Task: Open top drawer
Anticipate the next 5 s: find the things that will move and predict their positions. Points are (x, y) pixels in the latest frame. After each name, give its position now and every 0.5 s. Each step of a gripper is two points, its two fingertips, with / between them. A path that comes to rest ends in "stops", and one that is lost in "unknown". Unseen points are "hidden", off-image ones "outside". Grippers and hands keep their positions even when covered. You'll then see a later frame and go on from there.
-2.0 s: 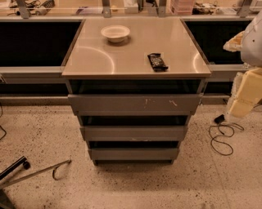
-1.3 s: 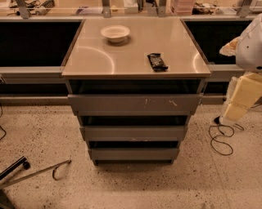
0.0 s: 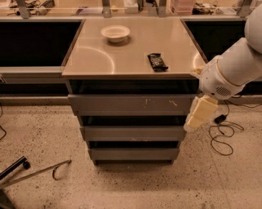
robot gripper: (190, 73)/(187, 129) (178, 79)/(177, 131) (168, 83)/(168, 131) (160, 85)/(161, 129) (156, 84)/(154, 128) (154, 83)/(151, 126) (154, 84)/(150, 125) (153, 86)/(150, 125) (150, 89)/(151, 127) (150, 96)/(154, 135) (149, 98)/(155, 139)

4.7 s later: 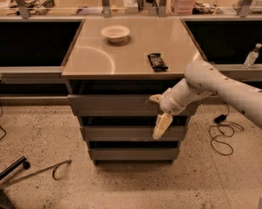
gray top drawer: (135, 100) (135, 100) (135, 100) (135, 100) (135, 100) (135, 102) (135, 105) (135, 106) (135, 108) (135, 109) (135, 111)
robot gripper: (149, 98)/(156, 138) (148, 99)/(155, 139) (146, 95)/(153, 135) (143, 88)/(149, 127) (143, 89)/(148, 127) (144, 94)/(150, 132) (145, 99)/(151, 136) (145, 102)/(151, 140) (147, 105)/(153, 143) (148, 108)/(154, 148) (147, 111)/(154, 152)

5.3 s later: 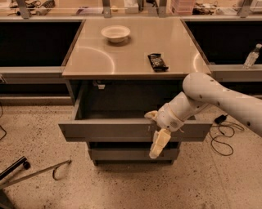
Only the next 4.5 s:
gray top drawer: (135, 113) (135, 113) (136, 116) (136, 118) (136, 119) (136, 119) (136, 120) (136, 121) (136, 123) (136, 126)
robot gripper: (145, 116)/(153, 157) (144, 117)/(151, 159) (142, 122)/(150, 168) (141, 126)/(150, 172) (141, 128)/(150, 175) (141, 129)/(150, 177) (140, 131)/(149, 180) (140, 133)/(149, 182) (139, 136)/(149, 186) (137, 142)/(150, 194)

